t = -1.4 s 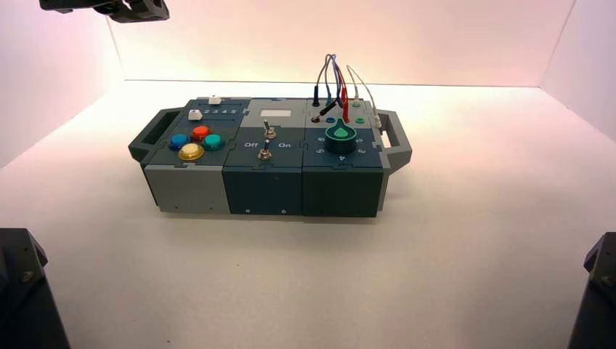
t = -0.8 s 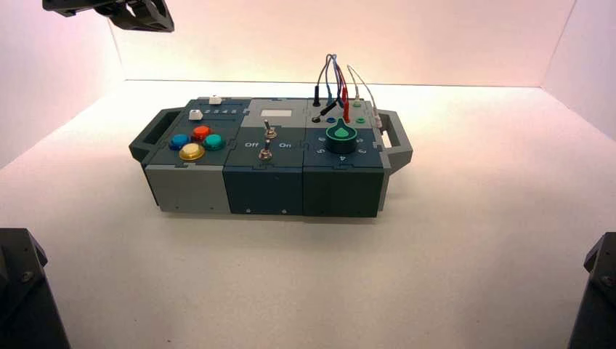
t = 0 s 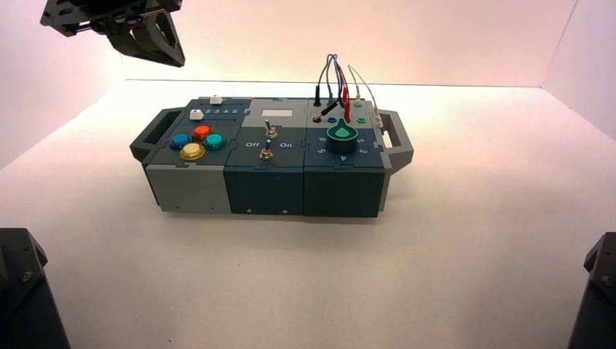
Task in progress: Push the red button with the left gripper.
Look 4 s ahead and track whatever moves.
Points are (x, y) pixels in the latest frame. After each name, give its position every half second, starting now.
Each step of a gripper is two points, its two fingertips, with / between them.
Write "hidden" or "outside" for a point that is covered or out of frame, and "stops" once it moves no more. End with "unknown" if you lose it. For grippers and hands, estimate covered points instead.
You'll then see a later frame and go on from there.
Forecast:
robot's left gripper: (176, 61)/(176, 61) (186, 100)/(187, 100) (193, 117)/(193, 117) (196, 127)/(197, 127) (204, 128)/(204, 128) (199, 98)/(199, 98) (201, 39)/(201, 39) (176, 22)/(176, 22) (174, 22)/(174, 22)

